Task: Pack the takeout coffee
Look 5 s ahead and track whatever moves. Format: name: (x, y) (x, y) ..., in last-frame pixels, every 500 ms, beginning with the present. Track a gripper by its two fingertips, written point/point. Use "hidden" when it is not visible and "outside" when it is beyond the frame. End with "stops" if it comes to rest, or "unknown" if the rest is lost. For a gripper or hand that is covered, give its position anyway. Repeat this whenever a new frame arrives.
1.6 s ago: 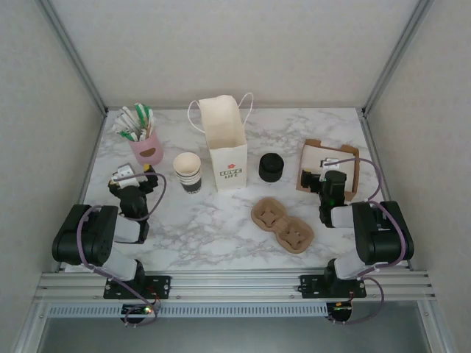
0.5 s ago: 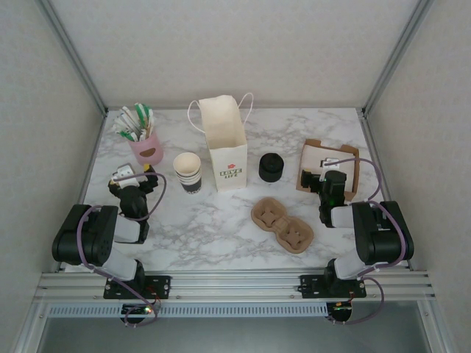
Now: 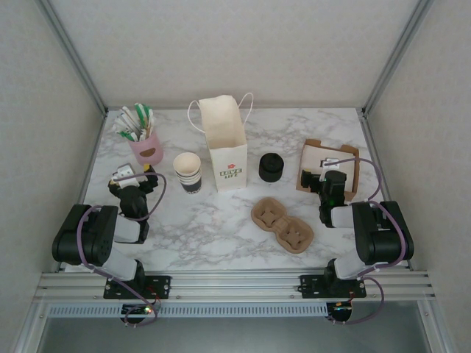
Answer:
paper coffee cup: (188, 169) (188, 169) (188, 169) (188, 169) (188, 169) (188, 169) (189, 169) (189, 167) (186, 160) (187, 158) (210, 188)
robot's left gripper: (119, 175)/(144, 165) (116, 173)/(141, 163) (107, 153)/(129, 137) (123, 158)/(140, 143) (135, 167)/(151, 149) (157, 163)/(171, 155) (168, 165)/(176, 162) (175, 164)/(175, 164) (171, 156)/(172, 155) (162, 151)/(163, 151) (197, 188)/(198, 188)
robot's right gripper: (309, 170)/(333, 172) (310, 169)/(335, 171) (323, 147)/(350, 152) (330, 149)/(357, 158) (311, 158)/(332, 173) (298, 163)/(317, 175) (283, 170)/(303, 179) (280, 170)/(300, 177) (279, 169)/(302, 175) (280, 167)/(304, 174) (282, 168)/(306, 175)

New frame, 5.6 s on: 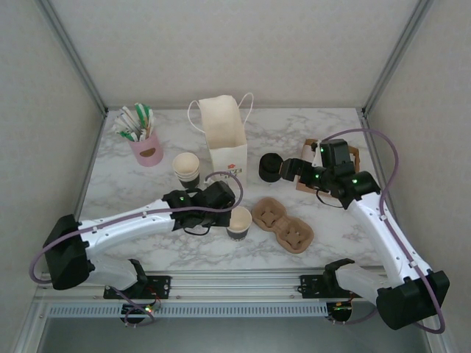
robot's left gripper: (225, 214)/(225, 214) (220, 214)/(233, 215) (207, 189)/(234, 189) (193, 171)/(221, 173) (185, 175)/(208, 174) stops
robot's right gripper: (284, 170)/(308, 177) (284, 174)/(307, 181) (276, 169)/(300, 176) (276, 151)/(302, 156) (264, 152)/(288, 154) (262, 157)/(285, 159) stops

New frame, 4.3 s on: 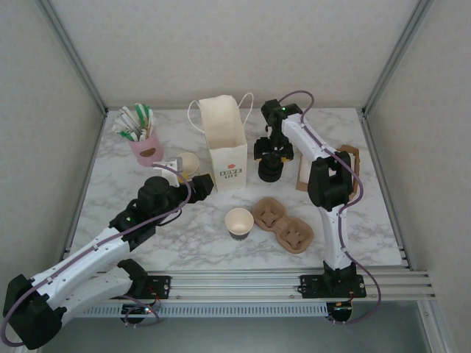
robot's right gripper: (261, 159)/(282, 160) (263, 160)/(284, 161) (263, 157)/(286, 161) (266, 157)/(286, 163) (266, 158)/(285, 163) (266, 161)/(285, 166) (266, 161)/(285, 166) (267, 162)/(283, 166) (268, 161)/(283, 166) (269, 158)/(284, 162) (267, 168)/(284, 170)

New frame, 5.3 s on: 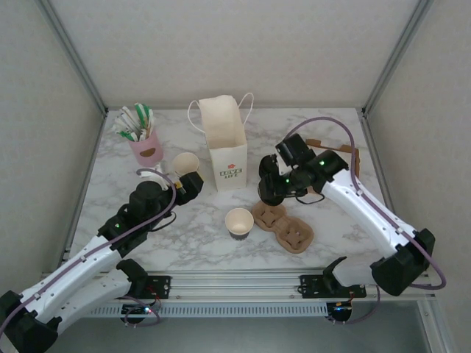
black cup lid: (272, 192) (254, 213) (249, 215) (243, 218) (240, 220) (239, 220) (238, 221) stops
robot's left gripper: (179, 182)/(198, 174) (171, 196)/(187, 188) (170, 197)/(186, 190) (170, 198)/(186, 191) (170, 199)/(186, 191) (170, 199)/(186, 192) (170, 199)/(186, 192) (170, 199)/(186, 192) (171, 199)/(187, 192) (171, 200)/(187, 192) (175, 201)/(191, 194)
robot's right gripper: (265, 192)/(282, 191) (248, 215)/(266, 209) (238, 220)/(256, 211) (234, 223)/(251, 213) (234, 224)/(251, 214) (232, 225)/(249, 215) (231, 226)/(248, 216) (232, 226)/(248, 216) (231, 227)/(248, 216) (227, 227)/(247, 215) (224, 224)/(248, 210)

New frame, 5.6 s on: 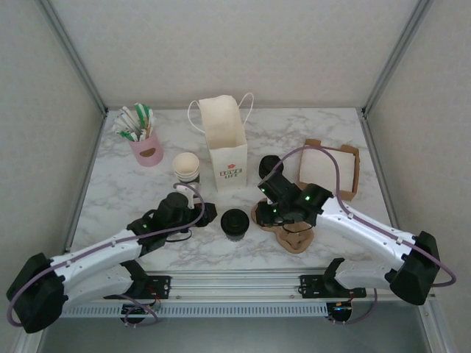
paper coffee cup: (235, 225) (232, 225) (229, 225) (226, 225) (225, 225) (225, 225) (225, 226) (225, 226) (223, 225) stops
black cup lid: (235, 221) (232, 221) (229, 221) (226, 221) (224, 221) (224, 222) (224, 222) (224, 222) (223, 222) stops
robot's left gripper: (212, 208)/(216, 207) (218, 210)/(221, 210) (216, 212)/(219, 211) (207, 213)/(212, 212) (204, 215)/(209, 214) (208, 220)/(214, 218) (209, 219)/(214, 218) (203, 220)/(210, 217) (203, 220)/(209, 217) (204, 220)/(209, 218) (200, 223)/(207, 220)
robot's right gripper: (260, 218)/(264, 218) (251, 220)/(253, 220) (247, 222)/(249, 222) (241, 214)/(243, 214) (243, 213)/(249, 213) (241, 220)/(247, 220) (238, 221)/(244, 222) (237, 221)/(243, 222) (235, 221)/(240, 221) (233, 216)/(239, 216) (234, 213)/(241, 213)

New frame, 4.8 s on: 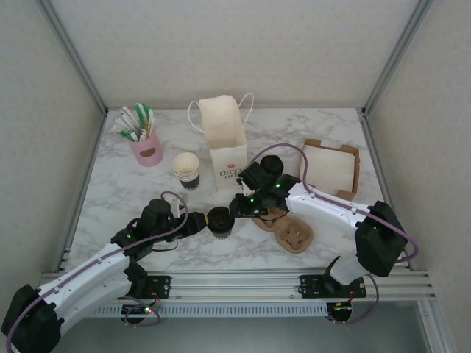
white paper bag: (225, 143) (225, 143) (225, 143) (225, 143) (225, 143) (225, 143) (227, 145) (232, 149) (237, 153) (241, 158) (241, 159)
robot's left gripper: (201, 222)/(207, 219) (200, 223)/(207, 220) (199, 217)/(208, 214) (178, 176)/(197, 173) (164, 144)/(191, 139) (142, 100)/(170, 89) (186, 73)/(191, 70) (211, 105)/(211, 104) (215, 121)/(216, 121) (214, 135)/(214, 135) (201, 126)/(205, 124)
robot's right gripper: (233, 214)/(239, 214) (236, 215)/(243, 216) (239, 221)/(246, 221) (255, 196)/(283, 194) (266, 190)/(296, 186) (244, 154)/(274, 151) (271, 162)/(299, 166) (276, 173)/(302, 178) (278, 177)/(303, 183) (278, 179)/(304, 185) (281, 173)/(306, 182)

